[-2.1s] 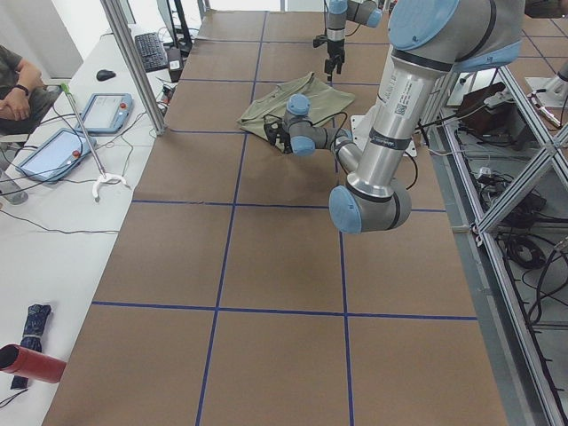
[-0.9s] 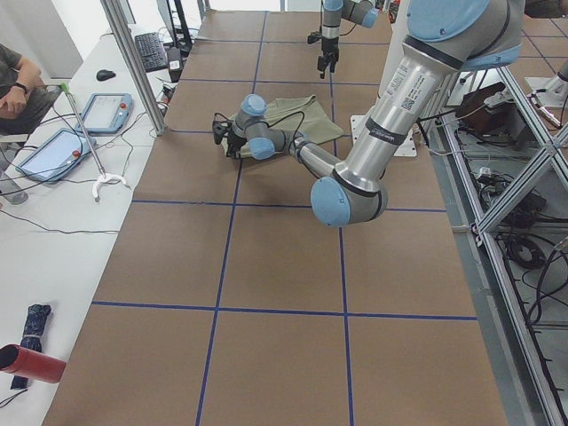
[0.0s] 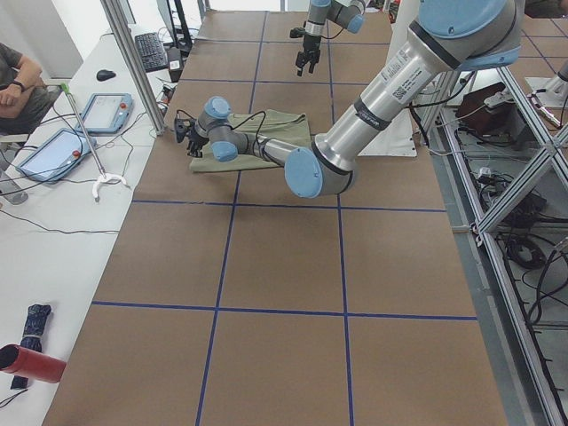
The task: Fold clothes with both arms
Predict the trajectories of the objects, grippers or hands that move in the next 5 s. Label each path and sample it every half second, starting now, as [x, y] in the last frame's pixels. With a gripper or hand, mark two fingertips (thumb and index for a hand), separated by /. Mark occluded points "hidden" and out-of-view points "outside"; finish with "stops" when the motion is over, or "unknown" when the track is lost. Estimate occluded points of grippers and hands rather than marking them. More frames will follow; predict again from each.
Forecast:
robot's left gripper: [190, 153]/[190, 151] [215, 153]/[214, 141] [227, 158]/[226, 144] [229, 163]/[228, 149] [230, 165]/[229, 150] [230, 165]/[229, 150] [231, 159]/[230, 145] [233, 155]/[231, 140] [235, 155]/[233, 141] stops
robot's right gripper: [300, 76]/[310, 73] [293, 94]/[300, 87] [292, 111]/[293, 100] [297, 119]/[293, 107] [302, 122]/[295, 109] [301, 121]/[294, 107] [302, 99]/[295, 87] [305, 97]/[298, 84] [289, 113]/[283, 100] [276, 121]/[271, 107] [267, 119]/[263, 105]

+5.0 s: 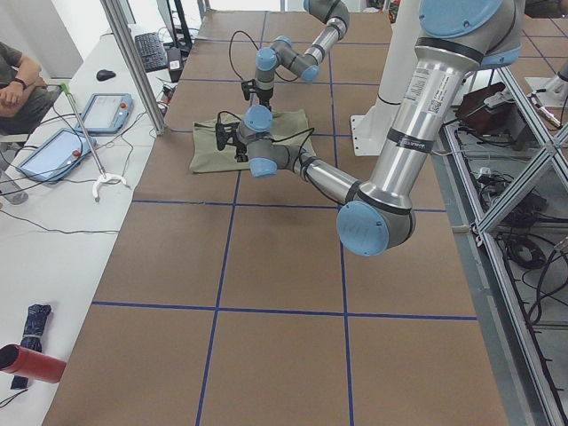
hand on the left: [8, 91]/[14, 98] [9, 97]/[15, 105] [10, 102]/[16, 109] [11, 105]/[17, 112] stops
hand on the right: [1, 96]/[3, 106] [1, 98]/[3, 109] [1, 100]/[5, 111] [1, 100]/[7, 110] [2, 101]/[9, 109] stops
robot's left gripper: [237, 157]/[235, 142] [237, 156]/[236, 141] [237, 155]/[236, 140] [238, 155]/[237, 140] [239, 154]/[238, 139] [239, 155]/[238, 140] [239, 155]/[238, 140] [246, 157]/[245, 142] stops
robot's right gripper: [267, 119]/[263, 105] [267, 101]/[263, 88] [267, 106]/[265, 93] [254, 120]/[253, 107] [247, 124]/[246, 115] [247, 126]/[246, 117] [247, 124]/[247, 124] [249, 118]/[249, 118] [251, 116]/[251, 113] [256, 111]/[257, 102] [277, 109]/[285, 102]

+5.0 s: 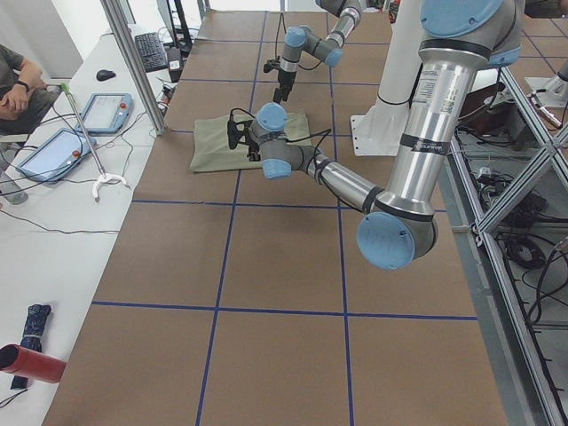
olive green shirt: [252, 142] [252, 142] [252, 142] [252, 142] [252, 142] [252, 142] [252, 142] [252, 142] [257, 140] [262, 137] [265, 136]
robot's left gripper: [249, 156]/[248, 140] [249, 156]/[248, 141] [249, 157]/[248, 141] [249, 157]/[248, 141] [249, 157]/[248, 142] [249, 157]/[248, 142] [249, 157]/[248, 141] [250, 157]/[249, 141] [254, 155]/[252, 139] [275, 148]/[270, 133] [308, 153]/[301, 140]
robot's right gripper: [277, 109]/[285, 102] [287, 114]/[299, 109] [292, 118]/[304, 112] [292, 119]/[304, 113] [294, 120]/[302, 116] [295, 121]/[301, 117] [291, 117]/[295, 116] [292, 117]/[293, 116] [296, 113]/[297, 112] [309, 109]/[310, 108] [313, 108]/[314, 107]

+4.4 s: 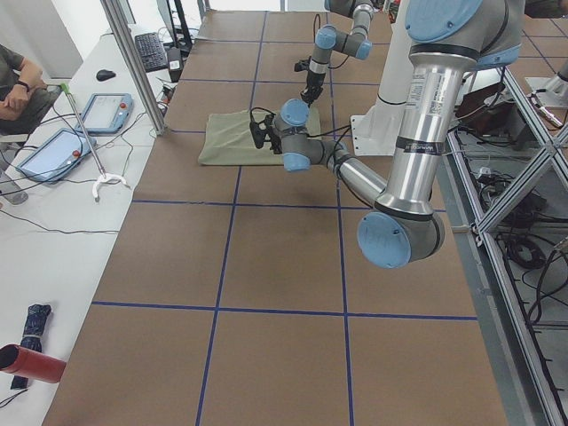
olive green shirt: [262, 138] [265, 136] [267, 135] [268, 135] [268, 135] [268, 135] [272, 132] [272, 131] [266, 133] [260, 134] [256, 133]
robot's left gripper: [271, 149]/[267, 134] [304, 152]/[297, 139] [325, 158]/[318, 147] [332, 161]/[326, 151] [331, 159]/[325, 150] [327, 155]/[327, 154] [332, 139]/[332, 139] [333, 113]/[333, 113] [288, 112]/[288, 111] [253, 127]/[253, 126] [237, 140]/[237, 139]
robot's right gripper: [307, 109]/[308, 109] [313, 108]/[314, 107] [313, 108]/[314, 107] [314, 108]/[315, 107] [314, 108]/[315, 107] [314, 108]/[315, 107] [317, 104]/[318, 104] [317, 90]/[318, 90] [283, 88]/[284, 88] [253, 99]/[254, 99] [244, 107]/[245, 106]

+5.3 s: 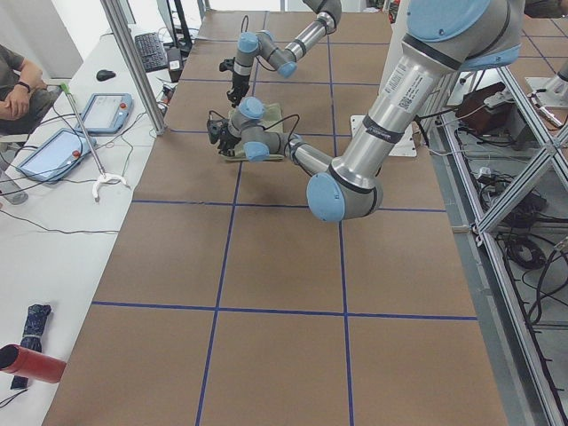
robot's left gripper: [219, 152]/[219, 150] [209, 168]/[208, 156] [215, 180]/[217, 167] [208, 210]/[214, 196] [186, 249]/[197, 234] [192, 276]/[204, 257] [215, 299]/[229, 268] [216, 290]/[228, 259] [217, 284]/[228, 253] [221, 283]/[232, 252] [224, 282]/[234, 251]
robot's right gripper: [235, 107]/[237, 105] [220, 93]/[228, 85] [226, 65]/[232, 58] [239, 34]/[243, 27] [252, 12]/[253, 5] [266, 5]/outside [273, 6]/outside stops

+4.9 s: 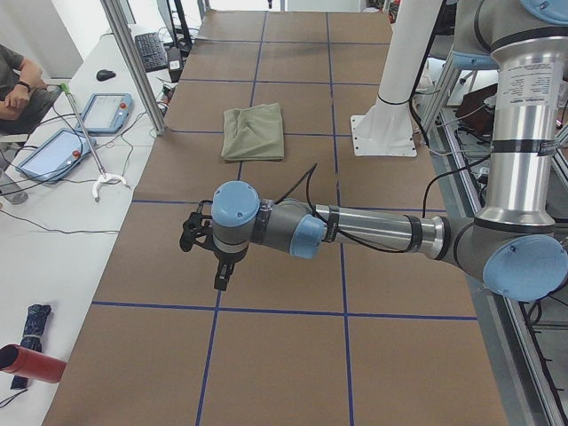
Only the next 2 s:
robot's left gripper: [223, 282]/[233, 251] [230, 284]/[240, 252] [237, 280]/[246, 249] [236, 279]/[246, 248] [233, 282]/[243, 251]

